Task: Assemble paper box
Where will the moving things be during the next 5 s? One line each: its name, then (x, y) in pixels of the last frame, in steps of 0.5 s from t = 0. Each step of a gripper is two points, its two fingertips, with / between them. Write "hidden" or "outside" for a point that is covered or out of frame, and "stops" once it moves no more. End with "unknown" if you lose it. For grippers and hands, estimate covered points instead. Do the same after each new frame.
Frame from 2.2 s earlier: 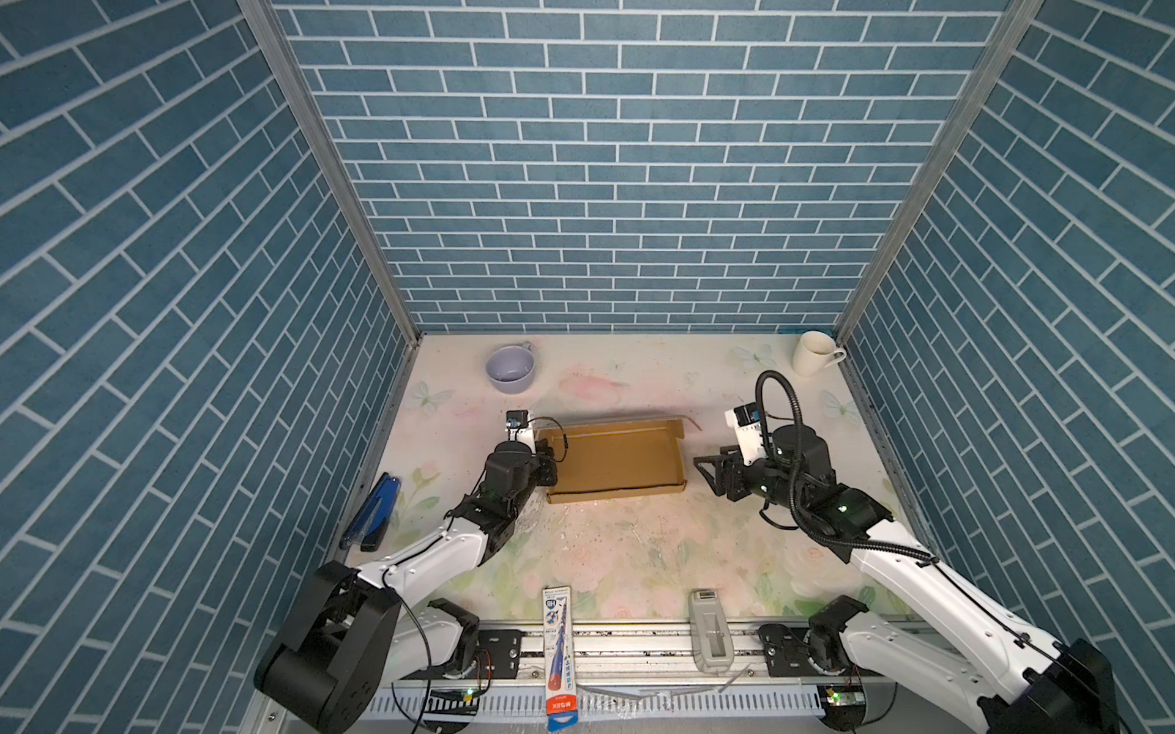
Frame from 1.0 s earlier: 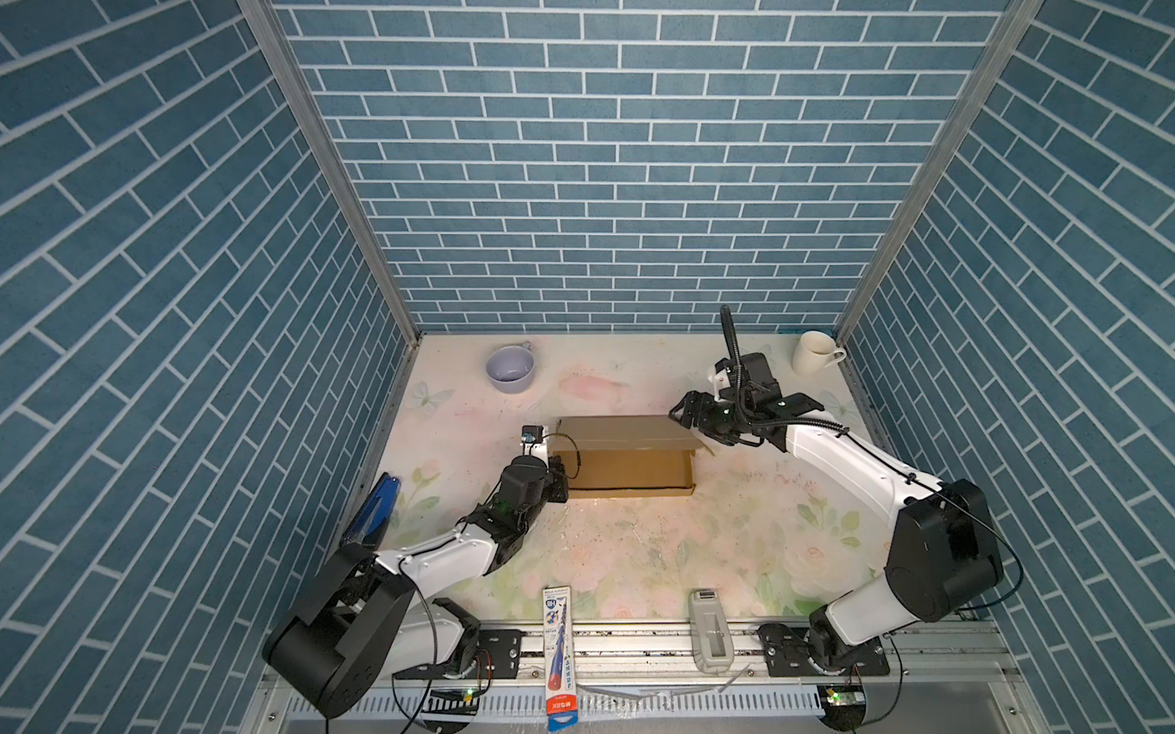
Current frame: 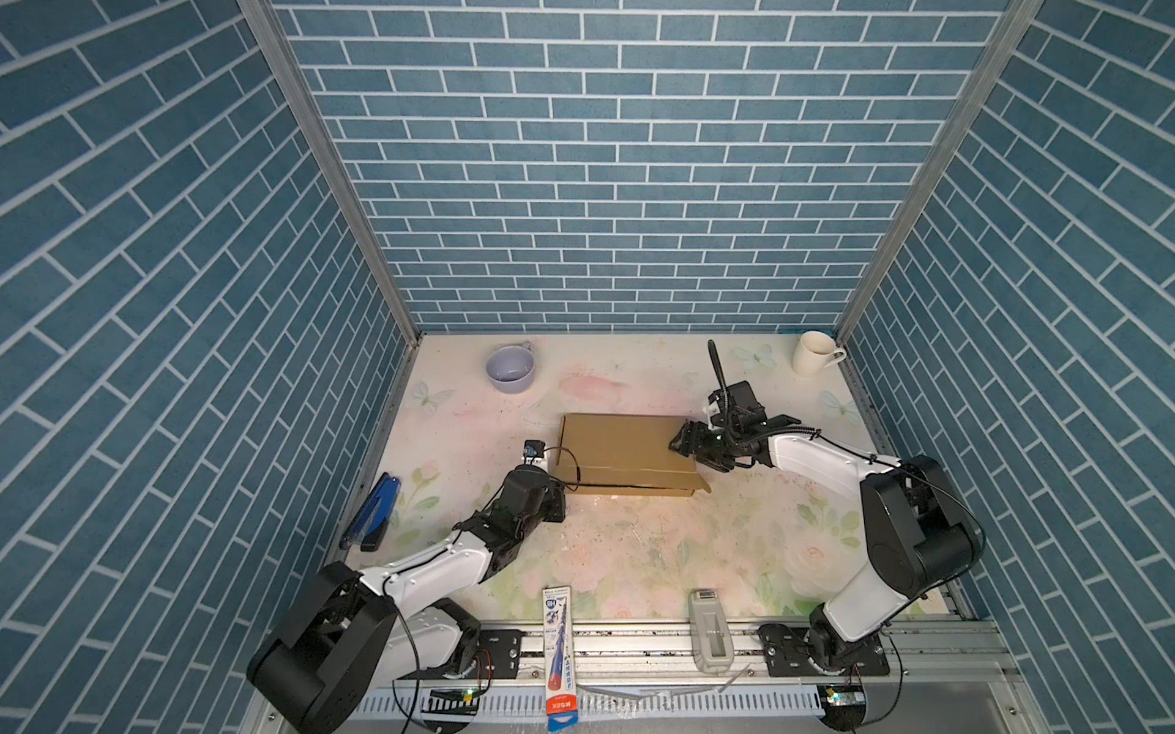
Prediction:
left gripper: (551, 494)/(560, 495) (544, 501)/(556, 503) (538, 506)/(551, 508) (544, 490)/(557, 492) (552, 471)/(565, 472) (555, 458)/(568, 460) stops

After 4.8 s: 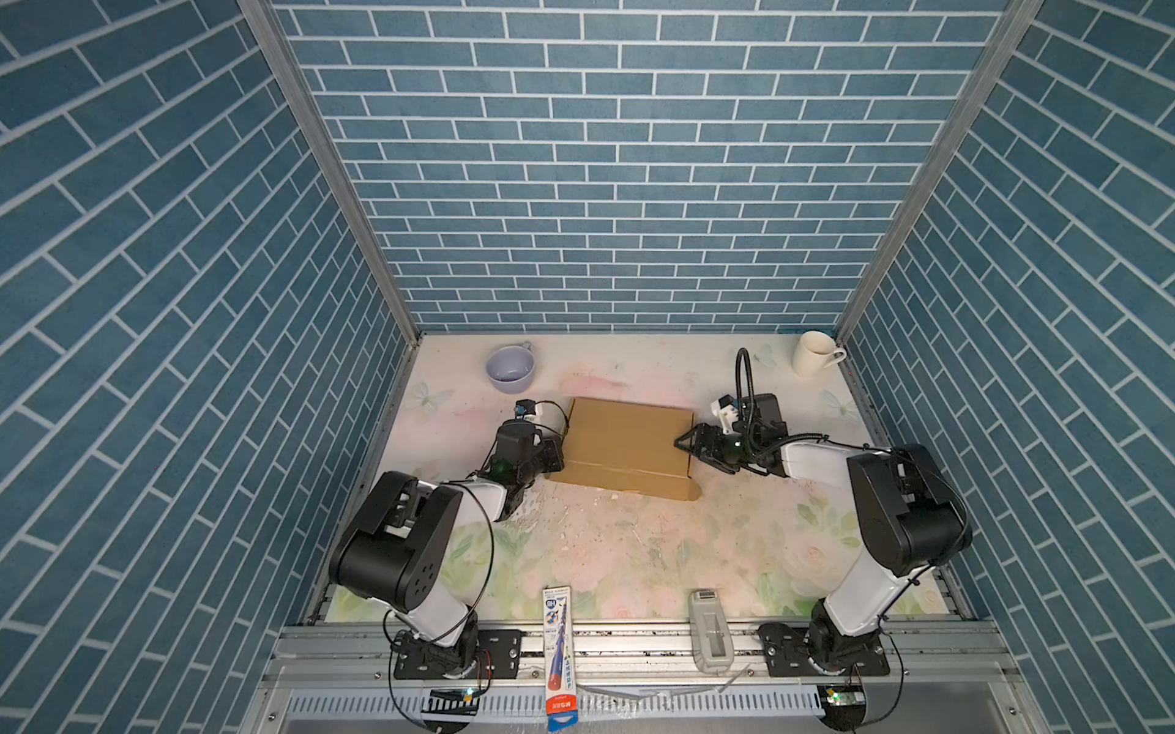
brown cardboard box: (626, 448) (626, 448) (626, 448) (626, 446) (622, 450) (619, 449) (622, 426) (621, 414) stops
left gripper: (551, 453)/(562, 459) (551, 453)/(562, 459) (551, 455)/(562, 461) (549, 457)/(560, 462) (554, 444)/(564, 449) (557, 421)/(568, 423) (588, 429)/(601, 420) (605, 454)/(611, 441) (616, 468)/(619, 453) (619, 473)/(623, 459) (624, 464)/(627, 449)
right gripper: (674, 442)/(696, 455) (666, 435)/(696, 455) (665, 435)/(696, 457) (666, 429)/(696, 453) (661, 433)/(694, 455) (661, 432)/(693, 456) (669, 416)/(698, 448) (671, 407)/(695, 441) stops

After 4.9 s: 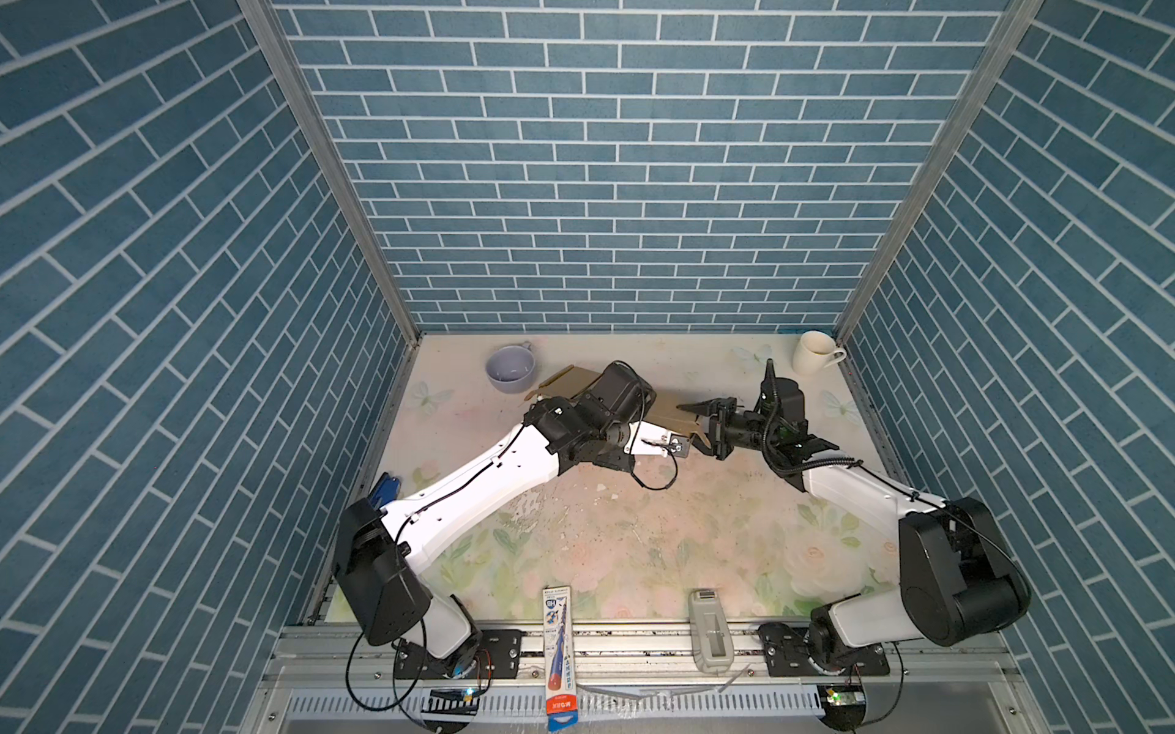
brown cardboard box: (619, 407) (621, 404) (621, 404) (613, 414) (604, 424) (605, 446) stops
right gripper: (676, 406)/(694, 442) (679, 402)/(698, 442) (679, 404)/(698, 444) (694, 401)/(711, 445) (720, 406)/(736, 442) (722, 438)/(731, 453) (709, 436)/(715, 452) (698, 430)/(702, 448) (687, 428)/(693, 444) (691, 429)/(699, 439) (702, 413)/(708, 422)

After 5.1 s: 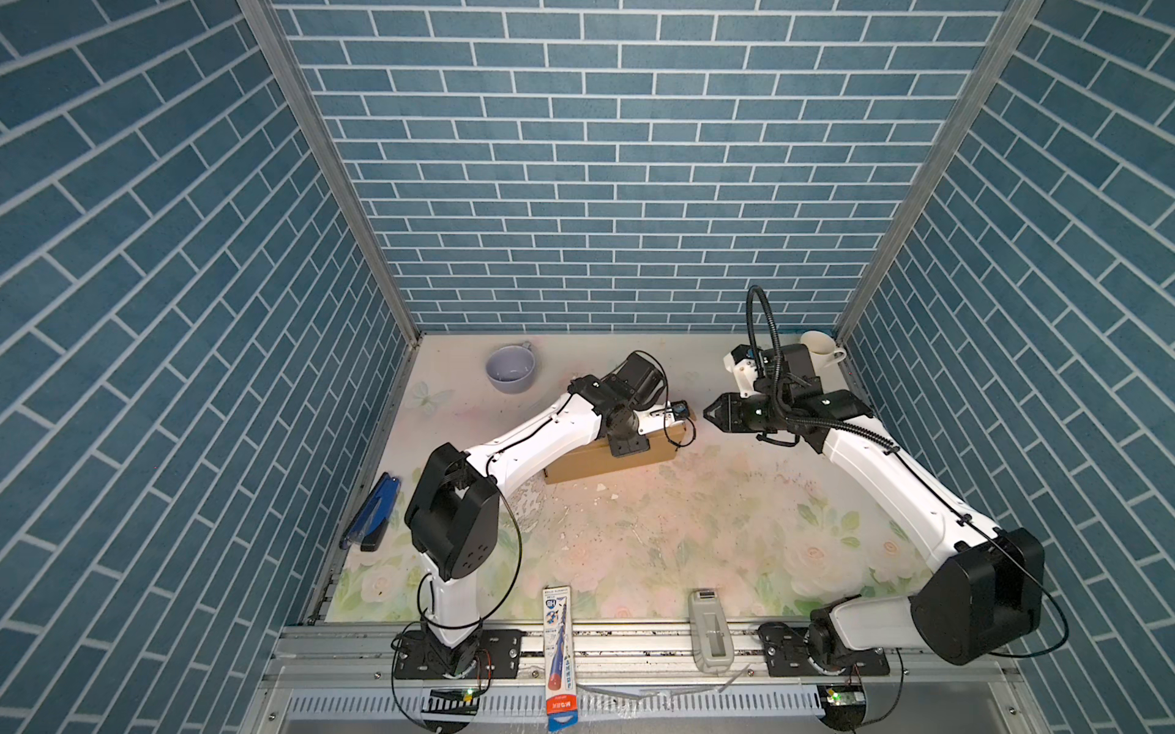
left gripper: (630, 451)/(628, 440) (628, 450)/(626, 439) (625, 446)/(623, 435) (627, 446)/(624, 435) (628, 446)/(624, 435) (624, 441)/(619, 430) (610, 426)/(604, 415) (538, 443)/(540, 429) (524, 451)/(529, 436) (532, 451)/(539, 435) (534, 451)/(542, 434)
right gripper: (703, 411)/(709, 420) (683, 404)/(688, 413) (678, 400)/(683, 409) stops

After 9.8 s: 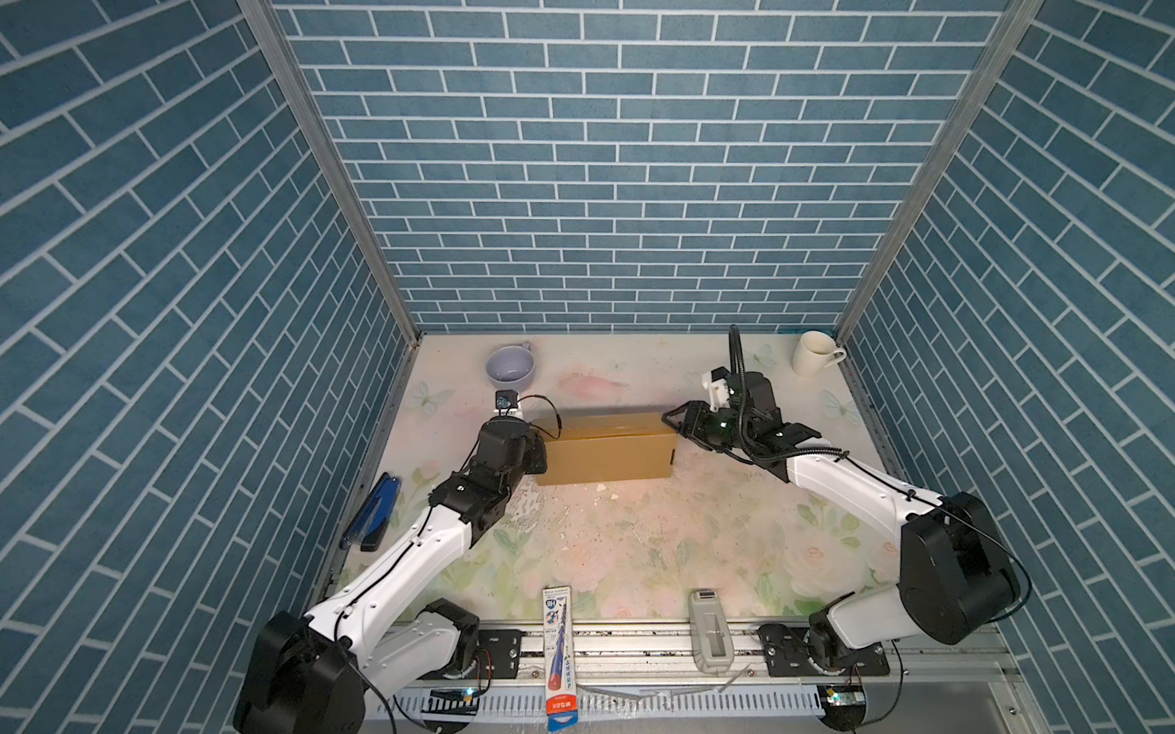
left gripper: (536, 462)/(543, 448) (540, 472)/(549, 455) (544, 461)/(552, 446) (547, 456)/(554, 441) (547, 455)/(554, 440) (547, 455)/(554, 440) (553, 464)/(562, 445) (559, 473)/(572, 450) (564, 488)/(579, 466) (561, 491)/(576, 467) (549, 483)/(562, 457)
right gripper: (661, 417)/(679, 431) (663, 413)/(679, 429) (667, 416)/(684, 431) (679, 418)/(695, 433) (678, 420)/(696, 435) (680, 414)/(697, 430) stops

